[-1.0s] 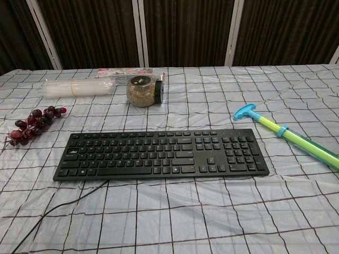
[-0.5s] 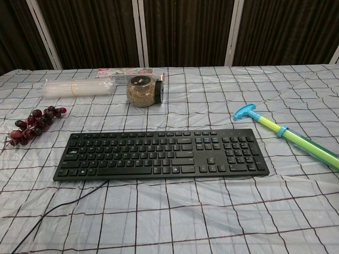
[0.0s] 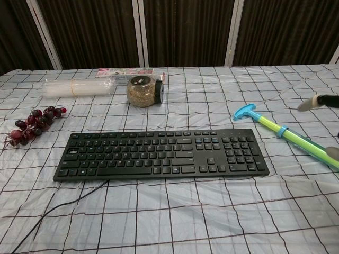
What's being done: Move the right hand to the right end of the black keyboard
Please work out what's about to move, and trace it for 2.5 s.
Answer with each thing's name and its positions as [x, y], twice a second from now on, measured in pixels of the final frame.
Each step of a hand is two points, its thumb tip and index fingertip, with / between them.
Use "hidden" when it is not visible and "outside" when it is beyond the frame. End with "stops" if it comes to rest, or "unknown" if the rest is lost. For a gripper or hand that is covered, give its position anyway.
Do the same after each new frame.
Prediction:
right robot hand: [327, 150]/[299, 109] [280, 186]/[262, 165] [277, 186]/[261, 165] [275, 186]/[261, 165] [272, 184]/[257, 163] [296, 145]/[278, 107]

